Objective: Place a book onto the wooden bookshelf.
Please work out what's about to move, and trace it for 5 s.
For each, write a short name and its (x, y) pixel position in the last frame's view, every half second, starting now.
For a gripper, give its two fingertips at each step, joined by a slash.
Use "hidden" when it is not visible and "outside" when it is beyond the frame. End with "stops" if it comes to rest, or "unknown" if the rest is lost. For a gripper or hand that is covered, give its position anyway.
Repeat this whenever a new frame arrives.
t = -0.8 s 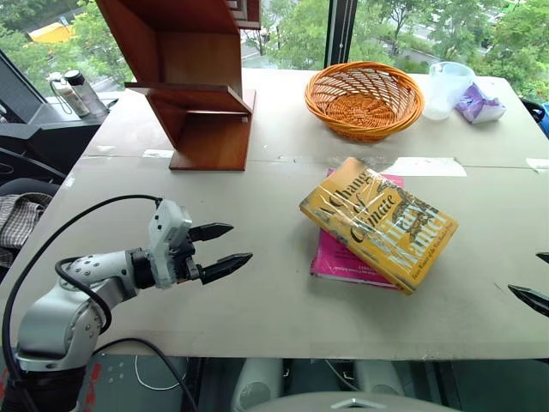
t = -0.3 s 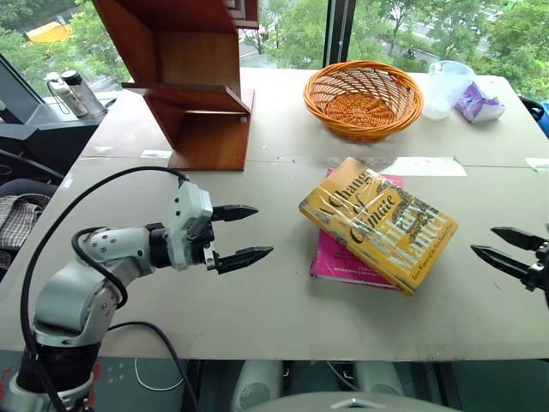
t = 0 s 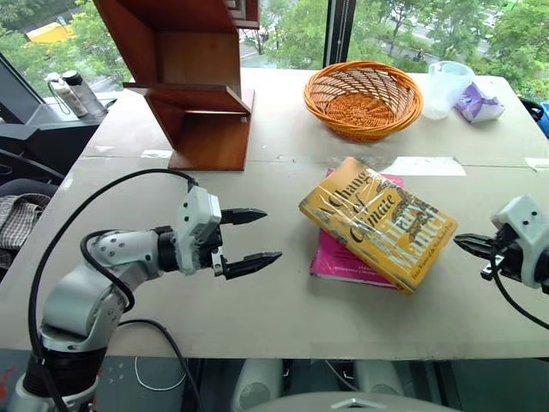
yellow hardcover book: (378, 221) (359, 214) (336, 206) (334, 207) (330, 203) (300, 156) (252, 107) (204, 58) (188, 72) (191, 75) (196, 76)
left gripper: (268, 214)/(282, 253) (269, 220)/(287, 257) (264, 226)/(286, 244) (295, 221)/(288, 230) (304, 205)/(298, 217) (289, 151)/(283, 169) (256, 81)/(249, 115) (223, 10)/(214, 62) (195, 2)/(205, 98) (241, 93)/(262, 148) (256, 191)/(279, 221)
right gripper: (455, 236)/(453, 239) (424, 233)/(421, 238) (411, 231)/(403, 245) (461, 223)/(443, 272) (454, 215)/(432, 265) (449, 187)/(425, 234) (449, 156)/(422, 202) (449, 124)/(419, 171) (459, 108)/(427, 157) (459, 100)/(430, 150) (486, 170)/(458, 207)

